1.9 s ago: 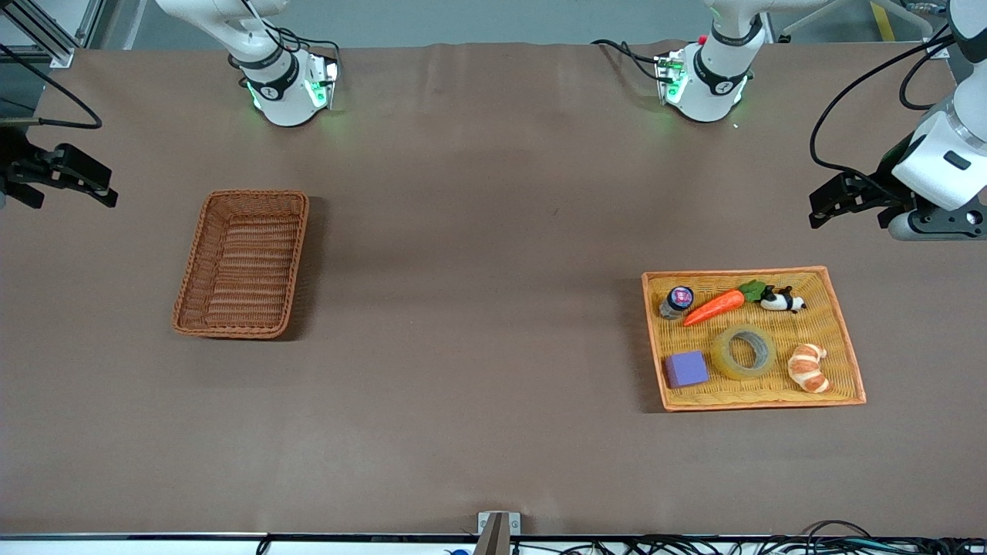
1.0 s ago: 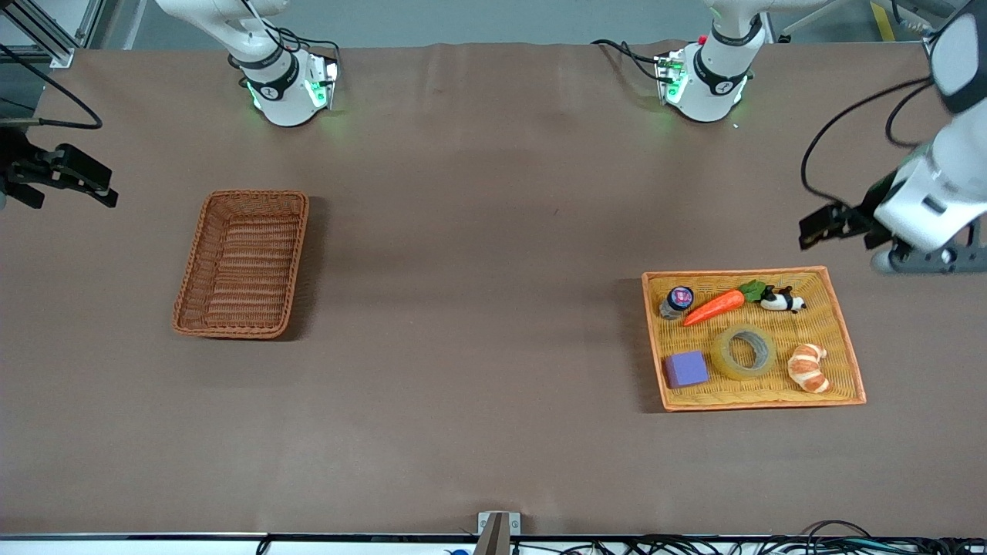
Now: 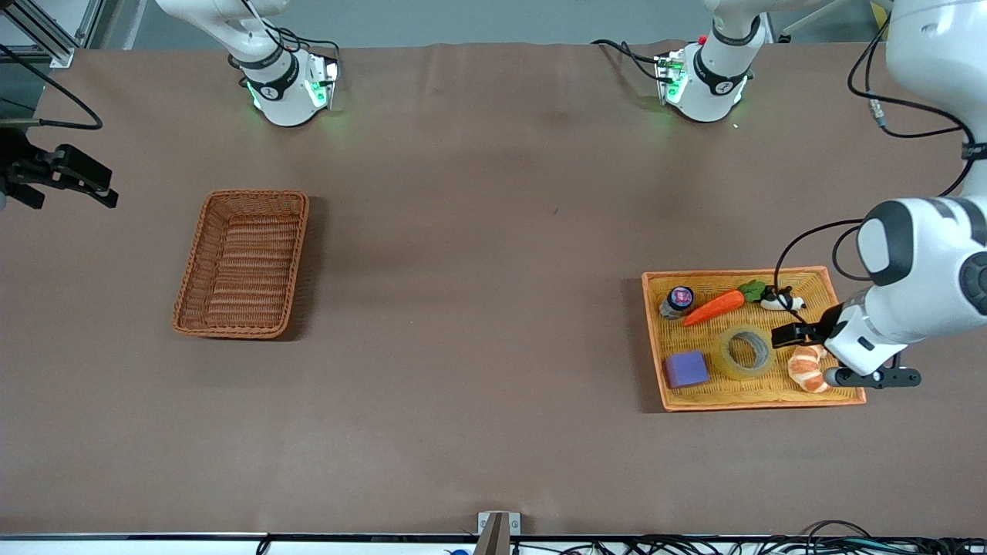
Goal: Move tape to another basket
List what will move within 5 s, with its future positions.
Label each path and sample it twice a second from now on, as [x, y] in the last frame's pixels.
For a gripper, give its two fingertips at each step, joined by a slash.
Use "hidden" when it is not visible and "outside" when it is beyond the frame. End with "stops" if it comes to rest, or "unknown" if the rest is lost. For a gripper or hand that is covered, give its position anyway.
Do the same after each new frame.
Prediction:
yellowish tape roll: [743, 351] [743, 351] [743, 351] [740, 351] [737, 340] [734, 329] [690, 310] [560, 279] hidden [436, 281] [433, 285]
robot's left gripper: [776, 344]/[822, 344] [753, 356]/[792, 356] [744, 349]/[777, 348] [761, 351]/[771, 351] [767, 358]/[777, 359] [806, 350]/[818, 351] [718, 310]/[730, 312] [577, 278]/[588, 279] [491, 262]/[500, 264] [456, 273]/[465, 275] [443, 288]/[454, 292]
robot's right gripper: [45, 203]/[113, 201] [45, 203]/[113, 201] [45, 203]/[113, 201] [45, 203]/[113, 201] [45, 203]/[113, 201] [45, 203]/[113, 202] [51, 211]/[118, 209] [54, 215]/[120, 214] [127, 272]/[184, 269] [200, 290]/[253, 287] [270, 297]/[319, 295]

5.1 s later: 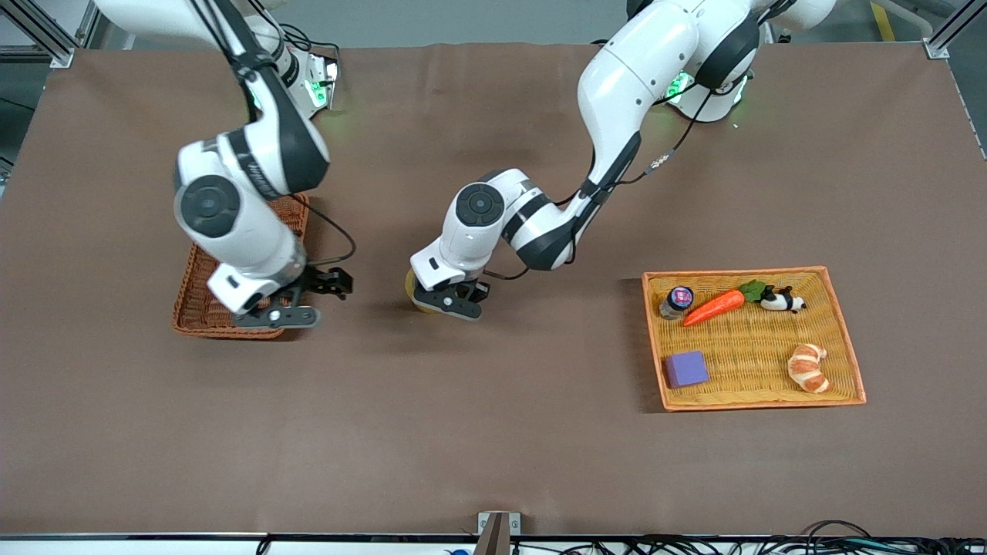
yellowish tape roll: [432, 287] [432, 287] [432, 287] [432, 287] [432, 287] [435, 281] [403, 291] [273, 287] [264, 277] [260, 267] [256, 259]
robot's left gripper: [437, 295]/[456, 301] [449, 300]/[495, 311] [550, 325]/[606, 330] [654, 328]/[713, 327] [752, 330]/[814, 325] [816, 263]/[882, 259] [824, 219]/[887, 223] [846, 203]/[908, 202] [833, 197]/[896, 197] [856, 200]/[921, 197] [833, 214]/[897, 213]
robot's right gripper: [290, 297]/[339, 295] [354, 290]/[399, 291] [392, 281]/[433, 279] [392, 281]/[432, 276] [399, 283]/[432, 278] [411, 286]/[421, 284] [376, 296]/[386, 295] [238, 295]/[250, 294] [191, 260]/[202, 258] [221, 260]/[231, 258] [221, 266]/[240, 262]

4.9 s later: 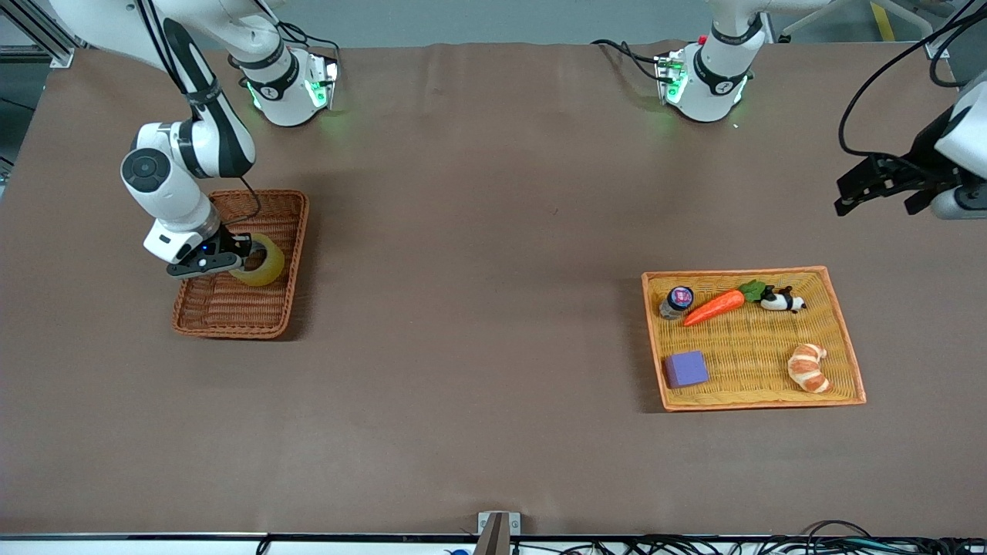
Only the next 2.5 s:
robot's left gripper: [840, 211]/[904, 209] [813, 219]/[876, 219] [814, 224]/[876, 224] [810, 230]/[872, 230] stops
robot's right gripper: [224, 265]/[238, 262] [184, 280]/[229, 273] [124, 284]/[179, 278] [53, 230]/[119, 227] [28, 211]/[96, 208] [39, 215]/[105, 213]

